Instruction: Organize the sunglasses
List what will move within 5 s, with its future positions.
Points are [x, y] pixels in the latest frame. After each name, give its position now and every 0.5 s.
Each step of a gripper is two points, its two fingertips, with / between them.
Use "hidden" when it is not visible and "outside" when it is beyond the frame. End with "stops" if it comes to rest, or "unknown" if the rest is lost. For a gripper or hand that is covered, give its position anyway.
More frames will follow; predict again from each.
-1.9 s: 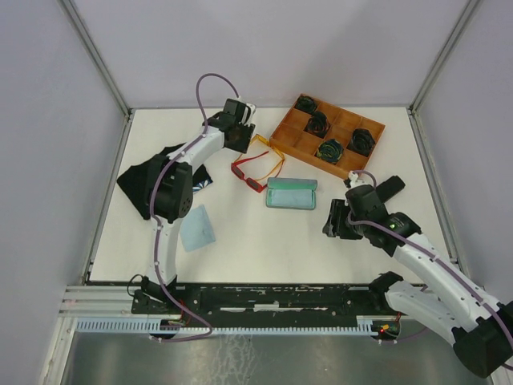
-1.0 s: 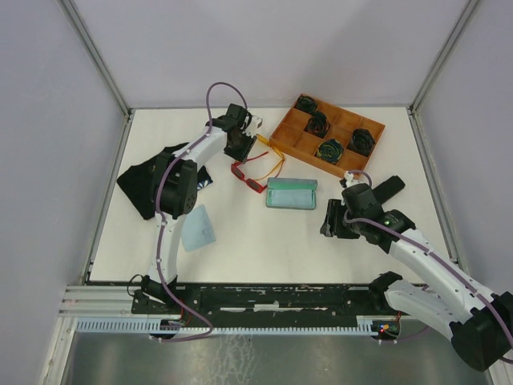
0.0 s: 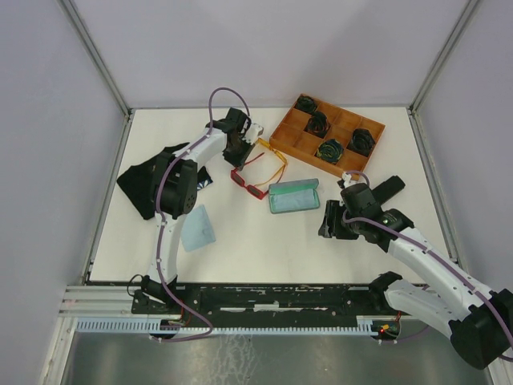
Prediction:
red sunglasses: [255, 178] [254, 179] [253, 178] [252, 178] [250, 177] [247, 172] [247, 181] [245, 182] [248, 189] [248, 193] [248, 194]
orange sunglasses: [265, 161] [265, 164] [265, 168] [265, 168] [263, 168] [259, 168] [259, 174] [256, 173] [260, 180] stops
robot's left gripper: [240, 168]/[242, 170] [238, 166]/[240, 167] [236, 169]/[238, 170] [236, 171]/[237, 171] [234, 168]/[235, 168] [230, 163]/[231, 163] [231, 175]/[231, 175] [227, 175]/[227, 175] [231, 183]/[233, 184] [231, 184]/[236, 188] [232, 182]/[237, 185]

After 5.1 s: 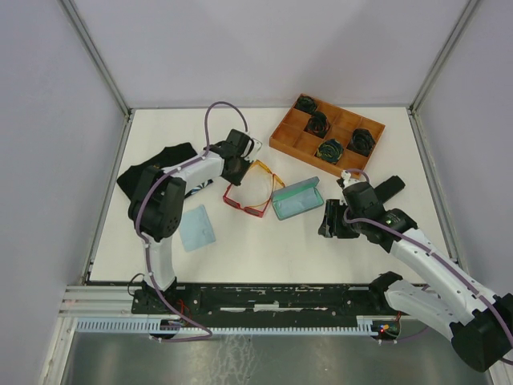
red sunglasses: [248, 194] [248, 194] [246, 193] [241, 190] [249, 176] [266, 213] [267, 212] [268, 210] [268, 207] stops
robot's left gripper: [234, 180]/[238, 183] [237, 180]/[237, 181] [235, 172]/[235, 172] [227, 169]/[227, 169] [232, 153]/[232, 153] [255, 183]/[255, 183] [262, 183]/[262, 183] [262, 174]/[262, 174] [261, 173]/[261, 173] stops
robot's right gripper: [319, 231]/[332, 231] [319, 231]/[332, 231] [319, 231]/[333, 231] [322, 226]/[336, 226] [332, 211]/[347, 210] [332, 210]/[349, 209] [303, 210]/[316, 207] [285, 197]/[292, 195] [279, 200]/[282, 196] [273, 206]/[275, 203] [270, 204]/[271, 202]

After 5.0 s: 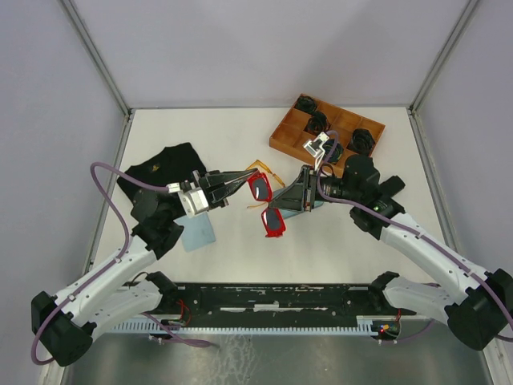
red sunglasses: [266, 205] [266, 205] [265, 206] [265, 207] [265, 207] [268, 207] [298, 198] [324, 201] [332, 196] [325, 188] [317, 190]
robot's left gripper: [258, 170]/[258, 170] [257, 170]/[257, 170] [258, 172]/[258, 172] [258, 173]/[258, 173] [258, 173]/[259, 175] [247, 159]/[256, 178] [219, 158]/[237, 169] [208, 212]/[230, 211] [217, 215]/[241, 215] [263, 218]/[288, 227] [273, 205]/[300, 212]
robot's right gripper: [270, 204]/[271, 202] [269, 203]/[271, 201] [268, 203]/[270, 201] [269, 202]/[270, 201] [269, 201]/[269, 201] [274, 198]/[274, 198] [313, 189]/[313, 189] [344, 206]/[344, 206] [353, 200]/[353, 200] [341, 193]/[341, 193] [331, 195]/[331, 195]

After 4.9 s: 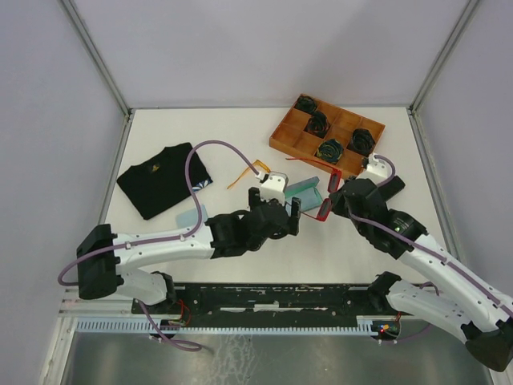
red sunglasses: [317, 190] [315, 190] [315, 192] [314, 195] [320, 193] [313, 196] [292, 195] [285, 194] [284, 194] [287, 196] [293, 198]
robot's left gripper: [272, 206]/[299, 213] [276, 201]/[303, 209] [285, 196]/[311, 204] [286, 194]/[313, 203] [264, 202]/[289, 214] [218, 161]/[248, 165] [230, 176]/[259, 181] [233, 183]/[260, 188] [237, 187]/[264, 192] [250, 192]/[276, 199] [258, 193]/[283, 200]
robot's right gripper: [332, 195]/[332, 195] [329, 194]/[329, 194] [326, 195]/[326, 195] [324, 197]/[324, 197] [341, 192]/[341, 192] [328, 197]/[328, 197] [307, 196]/[307, 196] [303, 194]/[303, 194] [301, 189]/[301, 189] [294, 191]/[294, 191] [294, 195]/[294, 195]

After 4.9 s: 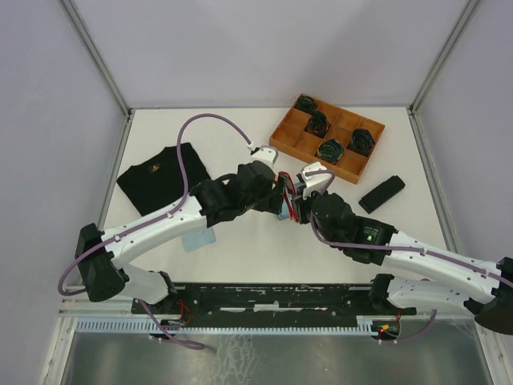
red sunglasses: [289, 197] [324, 204] [340, 214] [340, 220] [340, 221] [339, 221] [336, 220] [325, 221] [310, 224] [298, 225] [286, 225]
teal glasses case: [297, 198] [297, 198] [297, 198] [297, 198] [298, 199] [296, 202] [277, 217] [265, 227] [264, 231] stops
robot's left gripper: [258, 193]/[282, 200] [258, 174]/[284, 186] [289, 164]/[305, 182] [291, 182]/[302, 197] [295, 186]/[299, 192] [296, 190]/[297, 192] [271, 205]/[273, 206] [251, 219]/[253, 219] [252, 224]/[254, 224] [250, 224]/[258, 224] [251, 224]/[261, 224]
robot's right gripper: [293, 195]/[293, 195] [328, 199]/[328, 199] [342, 214]/[342, 214] [344, 219]/[344, 219] [343, 219]/[343, 219] [343, 220]/[343, 220] [340, 219]/[340, 219] [329, 219]/[329, 219] [310, 222]/[310, 222] [300, 223]/[300, 223] [290, 224]/[290, 224]

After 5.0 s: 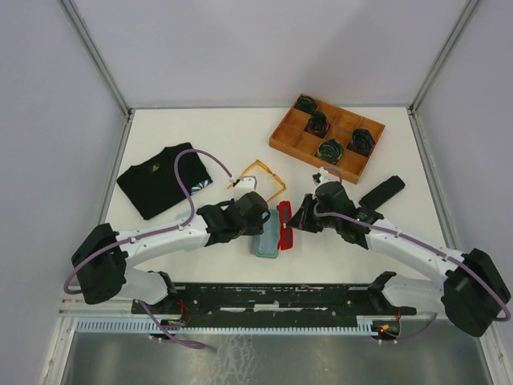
red sunglasses: [285, 225] [277, 226] [272, 228] [270, 231] stops
robot's left gripper: [251, 224]/[262, 224] [250, 221]/[261, 220] [254, 221]/[263, 220] [255, 221]/[263, 221] [255, 222]/[263, 222] [256, 223]/[263, 222] [256, 223]/[263, 222] [255, 222]/[263, 222] [256, 219]/[263, 218] [256, 221]/[261, 221] [263, 221]/[268, 221]
robot's right gripper: [288, 224]/[288, 224] [279, 224]/[279, 224] [274, 228]/[274, 228] [273, 230]/[273, 230] [270, 231]/[270, 231] [269, 230]/[270, 231] [271, 230]/[277, 231] [286, 230]/[293, 230] [288, 234]/[292, 234] [285, 235]/[289, 236] [282, 235]/[286, 235]

